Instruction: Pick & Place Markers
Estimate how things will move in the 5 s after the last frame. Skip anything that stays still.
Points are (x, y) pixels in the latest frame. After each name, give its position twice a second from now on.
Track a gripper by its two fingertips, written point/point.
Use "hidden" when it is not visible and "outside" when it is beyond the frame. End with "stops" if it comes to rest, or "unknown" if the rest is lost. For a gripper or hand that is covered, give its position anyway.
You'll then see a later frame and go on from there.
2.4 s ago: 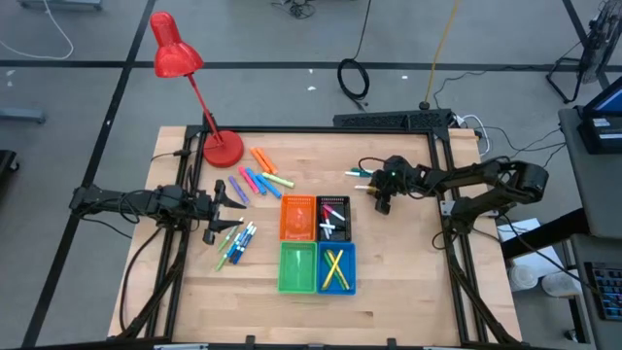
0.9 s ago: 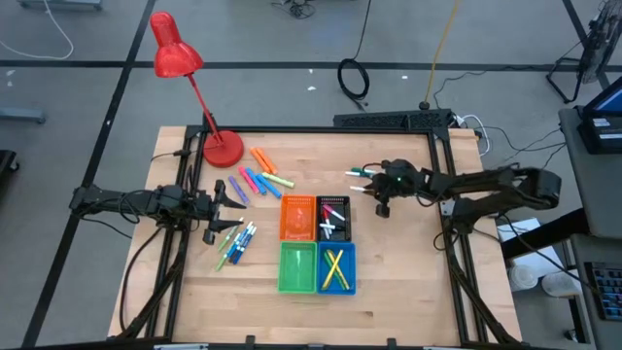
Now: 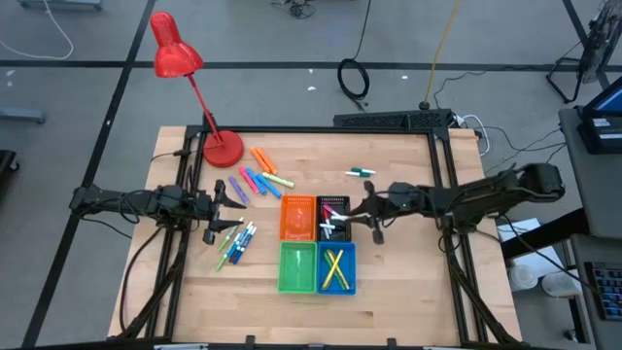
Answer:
white marker with yellow cap: (344, 218) (338, 225) (337, 225) (333, 237) stops
robot's right gripper: (346, 218)/(346, 216) (337, 226)/(336, 224) (337, 227)/(336, 224) (337, 225)/(336, 221) (352, 172)/(354, 166) (358, 178)/(362, 170) (356, 182)/(359, 174) (356, 186)/(358, 181) stops

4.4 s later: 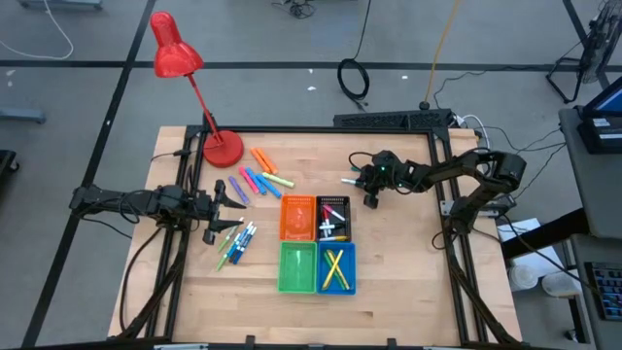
white marker with green cap: (354, 183) (354, 183) (353, 184) (352, 185) (345, 198) (338, 212) (335, 213) (334, 213) stops
robot's right gripper: (355, 186)/(356, 184) (355, 186)/(356, 184) (355, 186)/(356, 184) (355, 186)/(355, 183) (348, 200)/(348, 198) (340, 214)/(339, 211) (337, 215)/(337, 212) (337, 215)/(337, 212) (337, 216)/(337, 211) (337, 215)/(337, 210) (350, 182)/(352, 176)

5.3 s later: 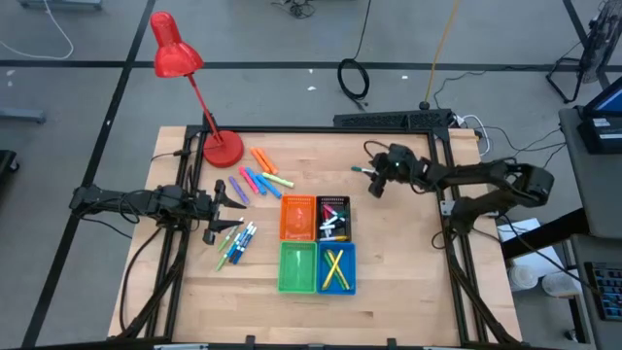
white marker with green cap: (363, 170) (363, 170) (363, 170) (363, 170) (363, 172) (363, 174) (361, 183) (350, 203) (342, 213) (338, 216) (337, 217)
robot's right gripper: (362, 171)/(367, 163) (360, 173)/(365, 165) (360, 175)/(364, 168) (361, 177)/(364, 171) (363, 176)/(364, 175) (362, 177)/(362, 176) (357, 182)/(358, 180) (347, 203)/(347, 201) (339, 215)/(339, 213) (334, 218)/(334, 216) (334, 218)/(334, 216)

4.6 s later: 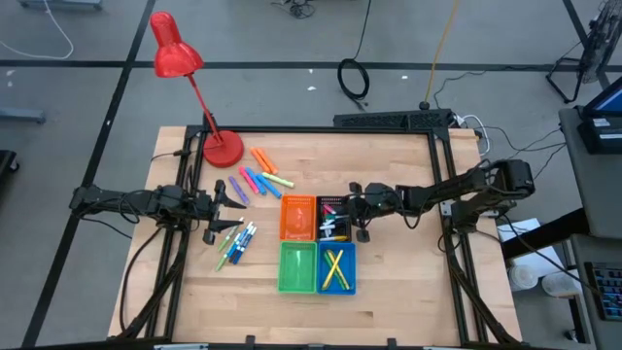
robot's right gripper: (334, 218)/(334, 216) (334, 218)/(334, 216) (334, 218)/(334, 216) (334, 218)/(333, 215) (334, 218)/(333, 215) (334, 218)/(333, 215) (334, 220)/(333, 213) (335, 220)/(334, 210) (356, 190)/(358, 181) (376, 178)/(380, 171) (382, 197)/(384, 190)

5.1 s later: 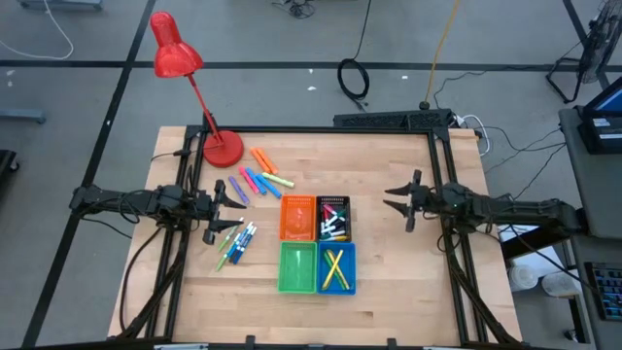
robot's left gripper: (247, 208)/(244, 223) (247, 208)/(244, 223) (247, 208)/(244, 223) (247, 208)/(244, 223) (241, 201)/(238, 216) (244, 202)/(241, 215) (251, 210)/(254, 220) (232, 228)/(240, 236) (231, 228)/(238, 236) (230, 219)/(239, 227) (218, 223)/(227, 230)

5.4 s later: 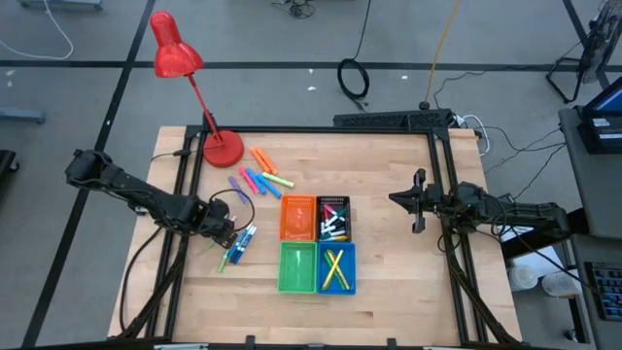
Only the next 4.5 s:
light green pen: (223, 232) (222, 231) (226, 227) (257, 229) (281, 243) (295, 268) (305, 272) stops
robot's left gripper: (213, 230)/(222, 237) (216, 230)/(221, 234) (228, 225)/(230, 227) (260, 221)/(261, 223) (289, 243)/(288, 246) (298, 262)/(297, 266) (298, 261)/(297, 266) (285, 259)/(285, 264) (260, 240)/(262, 243) (253, 234)/(255, 238)

